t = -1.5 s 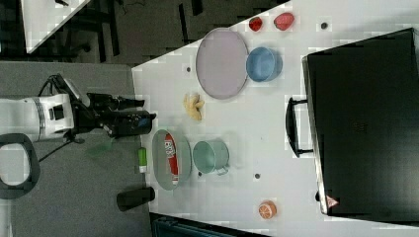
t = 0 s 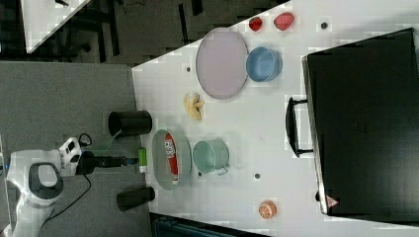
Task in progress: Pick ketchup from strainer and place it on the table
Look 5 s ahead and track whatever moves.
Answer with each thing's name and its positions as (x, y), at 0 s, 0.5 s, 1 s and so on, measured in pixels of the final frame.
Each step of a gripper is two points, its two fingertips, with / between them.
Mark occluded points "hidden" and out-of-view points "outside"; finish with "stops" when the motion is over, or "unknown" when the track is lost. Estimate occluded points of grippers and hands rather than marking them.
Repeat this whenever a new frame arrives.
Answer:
red ketchup bottle: (172, 156) (172, 156) (172, 156) (172, 156) (164, 155) (148, 151) (142, 142) (169, 113) (213, 122) (243, 128) (247, 129)
black robot gripper: (126, 161)/(139, 161) (132, 157)/(145, 155) (146, 157)/(158, 155) (160, 158)/(170, 156) (159, 157)/(169, 155) (141, 155)/(154, 153) (135, 147)/(148, 146) (161, 120)/(175, 120) (204, 126)/(219, 130) (229, 129)/(244, 137) (220, 123)/(238, 134)

